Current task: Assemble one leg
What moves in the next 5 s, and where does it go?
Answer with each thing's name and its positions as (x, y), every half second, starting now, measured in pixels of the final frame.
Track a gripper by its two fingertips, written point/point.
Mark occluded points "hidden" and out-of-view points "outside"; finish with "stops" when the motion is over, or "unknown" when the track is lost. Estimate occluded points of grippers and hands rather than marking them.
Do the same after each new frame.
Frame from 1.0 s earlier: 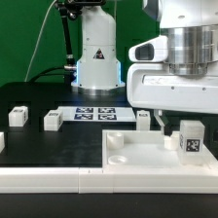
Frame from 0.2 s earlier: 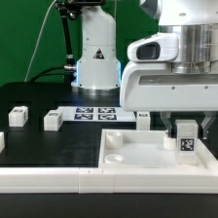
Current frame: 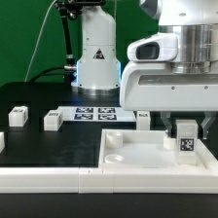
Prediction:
white table leg with tags: (187, 142) (189, 143) (191, 143) (191, 143) (191, 143) (191, 143) (191, 143) (187, 143) (178, 142) (162, 141) (162, 141)
white square tabletop: (151, 152) (152, 152) (153, 152) (153, 152) (153, 152) (153, 152) (153, 152) (150, 152) (144, 151) (134, 149) (134, 149)
gripper: (177, 137)/(196, 137) (181, 135)/(198, 139) (187, 134)/(193, 140) (187, 133)/(191, 141) (178, 131)/(205, 143) (170, 133)/(211, 139) (168, 135)/(210, 137) (179, 135)/(198, 137) (167, 133)/(184, 137) (153, 130)/(173, 137) (148, 128)/(179, 139)

